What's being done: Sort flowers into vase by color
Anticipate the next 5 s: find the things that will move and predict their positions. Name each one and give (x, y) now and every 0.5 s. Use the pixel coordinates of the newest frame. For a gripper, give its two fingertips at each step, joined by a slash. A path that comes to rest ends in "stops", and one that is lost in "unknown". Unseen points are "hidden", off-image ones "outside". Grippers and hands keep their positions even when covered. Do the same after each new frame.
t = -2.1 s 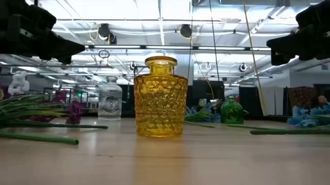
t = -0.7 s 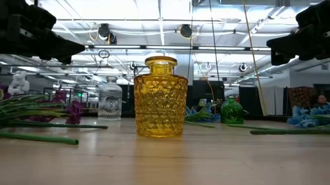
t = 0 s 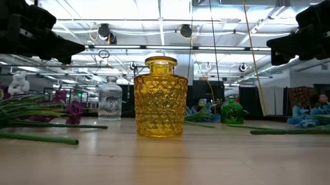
robot's left gripper: (83, 49)/(82, 49) (83, 49)/(82, 49) (83, 49)/(82, 49) (83, 49)/(82, 49) (83, 49)/(82, 49) (83, 49)/(82, 49) (83, 49)/(82, 49) (83, 49)/(82, 49) (84, 49)/(83, 49) (84, 47)/(84, 46) outside
robot's right gripper: (267, 44)/(267, 44) (267, 44)/(267, 44) (267, 44)/(267, 44) (267, 44)/(267, 44) (267, 42)/(267, 42) (261, 43)/(261, 43) outside outside (227, 10)/(227, 10) (224, 21)/(224, 21) (217, 47)/(217, 47)

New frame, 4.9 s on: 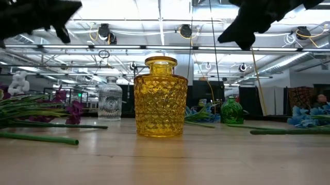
red tulip: (170, 119) (170, 119) (170, 119) (170, 119) (170, 119) (170, 119) (170, 119) (170, 119) (160, 116) (162, 72) (161, 25)
robot's left gripper: outside outside (127, 19)/(126, 18) (126, 20)/(126, 19) (119, 22)/(119, 21) (114, 27)/(114, 26) (114, 27)/(114, 26) (114, 27)/(114, 26) (114, 27)/(114, 26) (115, 23)/(115, 22) (117, 15)/(117, 14)
robot's right gripper: (218, 41)/(218, 41) (213, 56)/(213, 56) (213, 56)/(213, 56) (201, 51)/(201, 51) (170, 80)/(171, 81) (162, 107)/(166, 108) (162, 111)/(166, 111) (163, 119)/(167, 117) (165, 119)/(166, 118) (162, 70)/(162, 70) (156, 18)/(157, 18)

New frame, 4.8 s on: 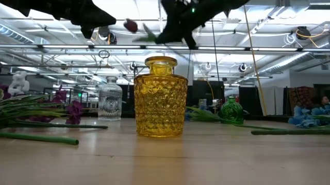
red tulip: (156, 41) (169, 2) (176, 2) (170, 2) (165, 2) (159, 3) (154, 4) (141, 4) (129, 3) (117, 3) (114, 10)
robot's left gripper: (116, 21)/(115, 20) (118, 5)/(118, 3) outside outside outside outside outside outside outside outside outside
robot's right gripper: (157, 41)/(157, 41) outside outside outside outside outside outside outside outside/(194, 9) (203, 15)/(203, 25) (211, 22)/(210, 31)

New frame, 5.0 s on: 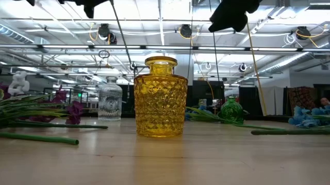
red tulip: (114, 10) (102, 6) (93, 5) (95, 9) (96, 8) (105, 6) (116, 5) (129, 7) (144, 12) (158, 17) (171, 17)
robot's left gripper: outside outside outside (100, 4)/(100, 3) (101, 1)/outside (107, 2)/(107, 2) (123, 2)/(123, 1) outside outside (164, 5)/(164, 4) (165, 6)/(165, 5)
robot's right gripper: (211, 22)/(210, 31) (207, 40)/(206, 47) (200, 38)/(199, 44) (200, 38)/(199, 44) (201, 39)/(200, 45) (193, 37)/(194, 43) (179, 14)/(180, 22) (161, 16)/(164, 24) (158, 25)/(163, 30) (161, 29)/(165, 33) (162, 29)/(163, 30)

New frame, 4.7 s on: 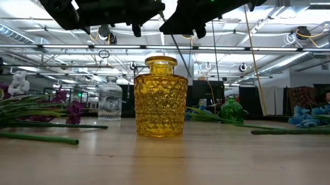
red tulip: (164, 20) (176, 15) (188, 11) (202, 14) (219, 33) (220, 41) (218, 45) (219, 49) (220, 52) (217, 61) (214, 70)
robot's left gripper: (165, 6)/(165, 5) (165, 7)/(165, 6) (165, 9)/(165, 4) (162, 16)/(161, 5) (161, 16)/(160, 5) (161, 16)/(160, 5) (161, 16)/(160, 5) stops
robot's right gripper: (162, 30)/(164, 32) (161, 28)/(163, 29) (166, 26)/(166, 26) (202, 23)/(202, 23) (218, 45)/(218, 45) (217, 51)/(217, 51) (215, 48)/(215, 48) (216, 53)/(216, 53) (216, 58)/(217, 59) (216, 62)/(218, 63) (217, 63)/(221, 66)

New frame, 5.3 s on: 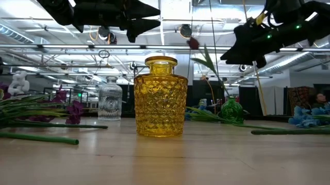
light blue flower sprig: (300, 120) (300, 120) (300, 120) (300, 120) (300, 120) (300, 120) (300, 120) (300, 120) (300, 120) (298, 121) (285, 106)
purple flower with thick green stem: (315, 131) (315, 131) (315, 131) (315, 131) (315, 131) (315, 131) (315, 131) (315, 131) (315, 131) (318, 133) (313, 104)
robot's left gripper: (160, 23)/(160, 12) (161, 19)/(159, 8) outside outside (63, 17)/outside (67, 78)/(40, 76) (72, 77)/(45, 76) (93, 53)/(66, 44) (79, 50)/(44, 36) (65, 45)/(17, 28) (65, 45)/(18, 28)
robot's right gripper: (221, 58)/(225, 62) (224, 49)/(227, 56) (235, 35)/(237, 44) (246, 24)/(245, 36) (251, 19)/(249, 32) (250, 25)/(249, 38) (273, 67)/(273, 77) (273, 105)/(276, 108) (309, 133)/(312, 131) (315, 134)/(315, 134) (269, 98)/(269, 98)

